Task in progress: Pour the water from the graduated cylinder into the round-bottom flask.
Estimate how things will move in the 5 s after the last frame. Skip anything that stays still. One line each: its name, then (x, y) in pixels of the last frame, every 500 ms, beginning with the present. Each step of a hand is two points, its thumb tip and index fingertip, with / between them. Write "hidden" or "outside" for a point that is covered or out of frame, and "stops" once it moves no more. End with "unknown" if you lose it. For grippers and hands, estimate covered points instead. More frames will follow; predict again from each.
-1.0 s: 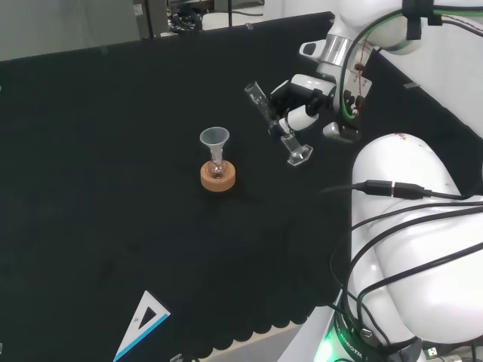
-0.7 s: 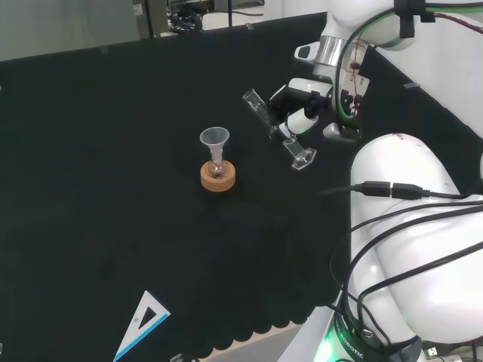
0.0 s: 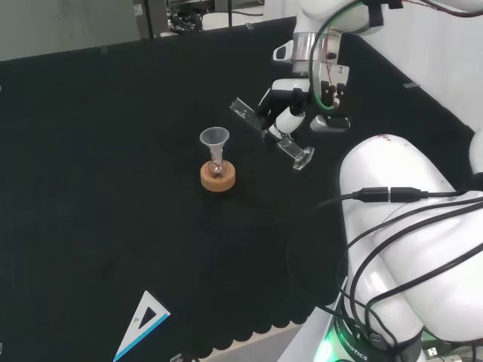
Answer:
five-fingered robot hand: (268, 140)/(261, 121) (269, 143)/(261, 124) (268, 146)/(259, 128) (267, 148)/(256, 131) (266, 148)/(255, 131) (265, 146)/(254, 130) (263, 144)/(253, 128) stops

